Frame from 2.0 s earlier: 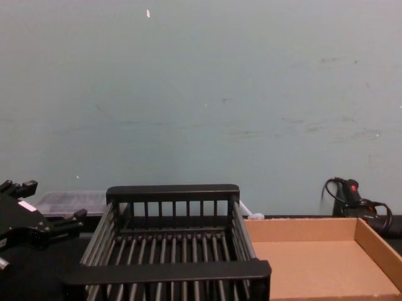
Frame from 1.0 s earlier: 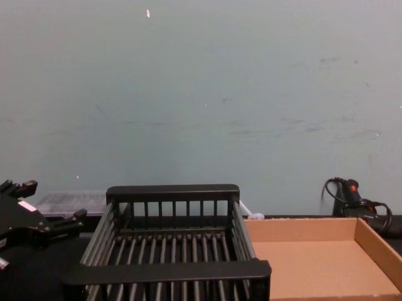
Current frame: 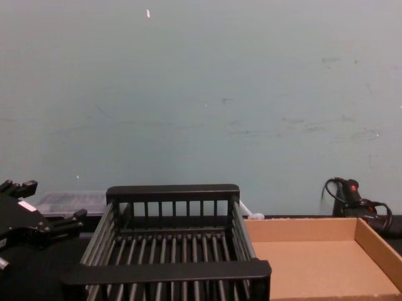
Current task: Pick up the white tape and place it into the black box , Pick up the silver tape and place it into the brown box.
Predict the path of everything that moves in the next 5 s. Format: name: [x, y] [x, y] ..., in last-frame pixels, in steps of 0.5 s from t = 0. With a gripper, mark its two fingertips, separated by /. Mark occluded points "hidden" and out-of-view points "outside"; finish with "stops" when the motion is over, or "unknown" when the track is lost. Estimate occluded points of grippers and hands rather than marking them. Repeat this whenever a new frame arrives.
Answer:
silver tape roll: hidden hidden hidden hidden [392, 297] [376, 276] [359, 256] [343, 244] [332, 239] [327, 237] [324, 239]
right gripper: outside outside outside outside outside outside [367, 241]/[377, 235] [351, 230]/[361, 226] [340, 225]/[349, 222] [334, 224]/[343, 221] [331, 223]/[340, 220]

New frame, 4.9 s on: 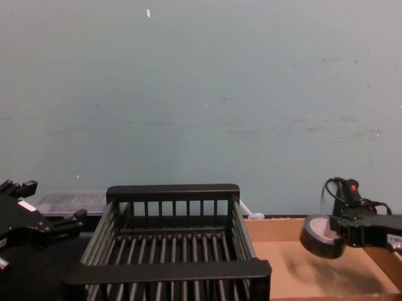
silver tape roll: [323, 236] [324, 249] [325, 262] [325, 267] stops
right gripper: [331, 223]/[340, 220] [329, 224]/[342, 218] [326, 224]/[345, 215] [318, 225]/[350, 214] [316, 224]/[358, 213] [322, 225]/[367, 214] [332, 228]/[377, 216] [343, 241]/[390, 227] [341, 273]/[388, 253] [330, 297]/[371, 277] [340, 300]/[372, 295]

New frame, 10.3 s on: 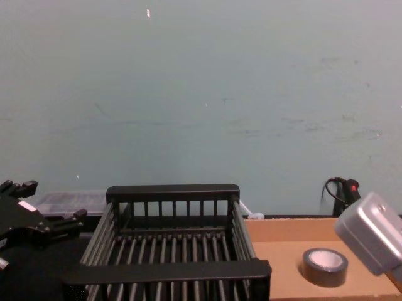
white tape roll: hidden hidden hidden hidden [242, 300] [263, 265] [268, 253] [259, 238] [244, 227] [228, 213] [216, 203]
right gripper: outside outside outside outside [263, 278]/[271, 270] [280, 241]/[289, 235] [286, 230]/[295, 226] [276, 217]/[286, 214] [262, 209]/[271, 205] [246, 196]/[254, 193] [234, 188]/[242, 185]

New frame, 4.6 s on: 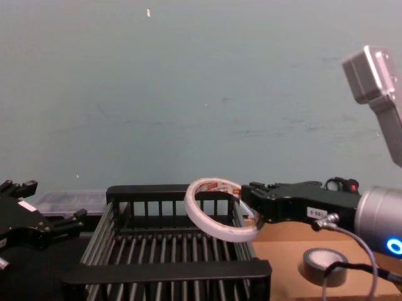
white tape roll: [224, 210] [214, 202] [206, 203] [201, 205] [204, 251] [202, 267] stops
right gripper: [242, 193]/[251, 190] [231, 186]/[240, 183] [222, 188]/[230, 185] [216, 189]/[223, 185] [210, 190]/[226, 183] [201, 193]/[234, 180] [210, 189]/[251, 174] [237, 183]/[283, 168] [272, 187]/[322, 175] [309, 204]/[364, 194] [330, 226]/[389, 216]

